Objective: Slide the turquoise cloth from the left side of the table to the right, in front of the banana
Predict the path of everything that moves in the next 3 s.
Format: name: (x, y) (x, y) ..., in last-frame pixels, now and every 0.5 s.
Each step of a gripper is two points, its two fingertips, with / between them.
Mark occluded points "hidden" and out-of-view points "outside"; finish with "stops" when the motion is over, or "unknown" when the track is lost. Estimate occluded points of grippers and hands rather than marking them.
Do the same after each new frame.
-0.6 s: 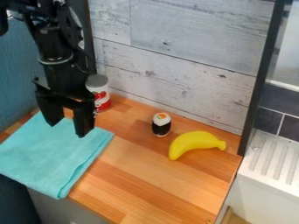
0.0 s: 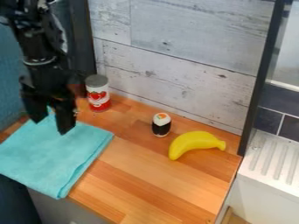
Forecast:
turquoise cloth: (50, 151) (50, 151) (53, 152) (69, 159) (109, 176) (134, 187) (149, 194)
black robot gripper: (39, 121)/(65, 132) (33, 132)/(56, 145) (39, 142)/(60, 155) (57, 149)/(77, 162) (96, 161)/(115, 176) (120, 171)/(141, 186) (135, 177)/(156, 191)

